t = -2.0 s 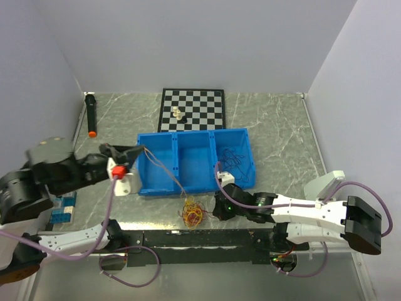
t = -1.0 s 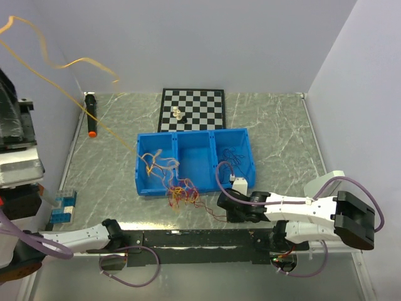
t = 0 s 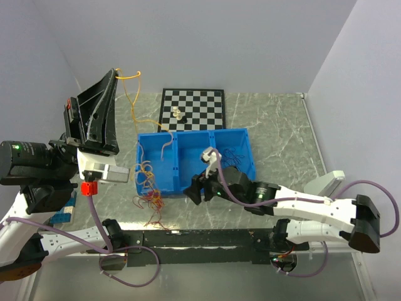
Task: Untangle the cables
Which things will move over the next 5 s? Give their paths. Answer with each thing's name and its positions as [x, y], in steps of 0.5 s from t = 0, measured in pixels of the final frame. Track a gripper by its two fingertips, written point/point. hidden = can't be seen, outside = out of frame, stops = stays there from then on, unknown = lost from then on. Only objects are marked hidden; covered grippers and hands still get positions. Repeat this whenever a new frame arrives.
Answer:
yellow cable: [142, 130] [153, 124] [152, 119] [135, 86] [165, 126] [166, 140] [160, 145] [158, 140] [152, 141] [136, 139] [152, 143]
yellow cable: [148, 188] [172, 191] [170, 193] [195, 205] [201, 204] [206, 204] stops
red and yellow cable tangle: [150, 203] [173, 204] [168, 206] [186, 214] [192, 215] [195, 217] stops
robot's left gripper: [121, 71]/[121, 71] [126, 72]/[126, 72] [129, 66]/[129, 66] [85, 30]/[85, 30] [149, 94]/[149, 94] [155, 119]/[155, 119] [145, 127]/[145, 127] [141, 128]/[141, 128] [130, 123]/[130, 123] [121, 120]/[121, 120] [138, 124]/[138, 124]
robot's right gripper: [184, 191]/[196, 181] [163, 186]/[172, 175] [170, 188]/[170, 188] [202, 209]/[202, 209] [208, 206]/[208, 206] [211, 206]/[211, 206] stops

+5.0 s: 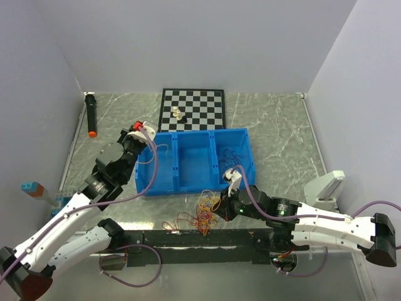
yellow cable: [152, 145] [156, 123] [159, 136] [157, 127] [148, 129] [154, 135] [159, 126] [152, 127] [156, 138] [160, 152] [159, 163]
robot's left gripper: [137, 124]/[137, 124] [145, 94]/[145, 94] [139, 107]/[139, 107] [136, 103]/[136, 103] [129, 87]/[129, 87] [139, 108]/[139, 108] [137, 104]/[137, 104] [129, 94]/[129, 94] [134, 113]/[134, 113] [140, 130]/[140, 130] [142, 131]/[158, 142]

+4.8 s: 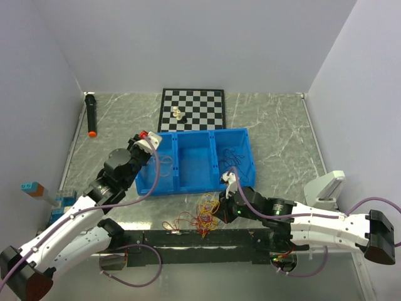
yellow cable: [207, 209] [204, 206] [201, 203] [199, 201] [197, 200] [192, 197] [185, 183] [181, 182] [179, 182] [172, 172] [185, 211]
red and yellow cable tangle: [195, 219] [195, 219] [195, 218] [193, 217] [191, 215] [190, 217] [183, 205] [178, 205] [176, 205] [178, 206] [187, 209]
robot's left gripper: [144, 137]/[150, 140] [160, 132]/[175, 154] [187, 173]/[186, 199] [191, 184]/[187, 208] [192, 183]/[192, 184] [189, 166]/[189, 166] [179, 142]/[179, 142] [176, 147]/[176, 147] [174, 144]/[174, 144] [167, 134]/[167, 134] [126, 76]/[126, 76]
robot's right gripper: [212, 212]/[212, 212] [210, 208]/[210, 208] [205, 204]/[205, 204] [197, 198]/[197, 198] [195, 197]/[195, 197] [195, 197]/[195, 197] [197, 207]/[205, 200] [198, 206]/[207, 199] [185, 204]/[193, 196] [186, 201]/[186, 201] [204, 209]/[204, 209]

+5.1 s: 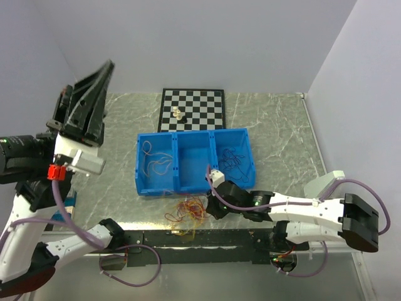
yellow cable: [188, 219] [172, 224] [172, 224] [172, 224] [172, 224] [179, 218] [181, 196] [172, 160] [165, 116] [148, 118] [129, 119]
red and yellow cable tangle: [189, 210] [195, 211] [195, 211] [195, 211] [196, 211] stops
robot's left gripper: [116, 61]/[116, 61] [144, 82]/[156, 101] [170, 190]/[162, 211] [168, 216]/[166, 222] [176, 212]/[171, 225] [169, 218]/[169, 219] [184, 184]/[184, 184] [162, 114]/[162, 114] outside outside outside
robot's right gripper: [207, 210]/[207, 210] [214, 212]/[214, 212] [213, 210]/[213, 210] [213, 209]/[213, 209] [213, 208]/[213, 208] [214, 208]/[214, 208] [215, 212]/[215, 212] [215, 215]/[215, 215] [218, 216]/[218, 216] [219, 216]/[219, 216] [224, 216]/[227, 215]

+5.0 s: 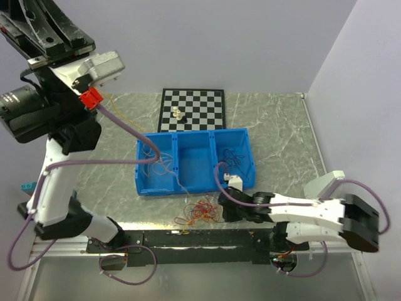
yellow cable: [128, 119] [136, 116] [137, 114] [139, 114] [167, 133] [170, 169] [170, 175] [170, 170] [169, 164] [165, 161] [165, 160]
red and yellow cable tangle: [199, 213] [194, 213] [193, 213] [193, 213] [188, 210] [180, 206] [180, 206] [180, 205] [180, 203] [179, 200] [179, 205]
robot's left gripper: outside [100, 14]/[100, 14] [108, 14]/[108, 14] [115, 21]/[115, 21] [148, 82]/[148, 82] [181, 153]/[182, 156] [182, 159]/[183, 171] [185, 163]/[185, 173] [184, 159]/[184, 159] [168, 133]/[168, 133] [169, 129]/[169, 129]
robot's right gripper: [224, 216]/[227, 215] [204, 201]/[213, 194] [173, 202]/[180, 190] [170, 202]/[173, 195] [175, 179]/[175, 179] [177, 176]/[177, 176] [173, 181]/[173, 181] [172, 186]/[172, 186] [175, 190]/[178, 179] [189, 202]/[198, 188] [178, 201]/[187, 189]

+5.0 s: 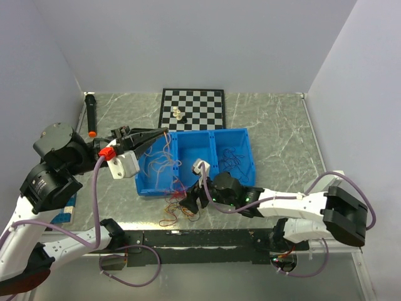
yellow cable: [165, 161] [163, 158] [152, 126] [152, 125] [153, 125] [157, 136] [161, 142] [159, 135] [153, 128] [161, 151] [157, 158]
red and yellow cable tangle: [179, 204] [179, 206] [184, 206] [189, 194] [193, 183] [195, 182] [196, 192] [198, 202] [197, 208] stops
robot's left gripper: [169, 130]/[169, 130] [167, 124]/[167, 124] [138, 65]/[138, 65] [146, 74]/[146, 74] [153, 95]/[153, 95] [142, 90]/[142, 90] [163, 99]/[163, 99] [156, 77]/[156, 77] [149, 75]/[149, 75] [170, 115]/[170, 115] [149, 122]/[149, 122]
robot's right gripper: [180, 202]/[189, 189] [175, 194]/[175, 194] [198, 200]/[198, 200] [199, 178]/[199, 178] [196, 161]/[196, 161] [196, 172]/[196, 172] [200, 186]/[200, 186] [206, 197]/[206, 197] [205, 201]/[205, 201] [206, 201]/[206, 201] [208, 203]/[208, 203]

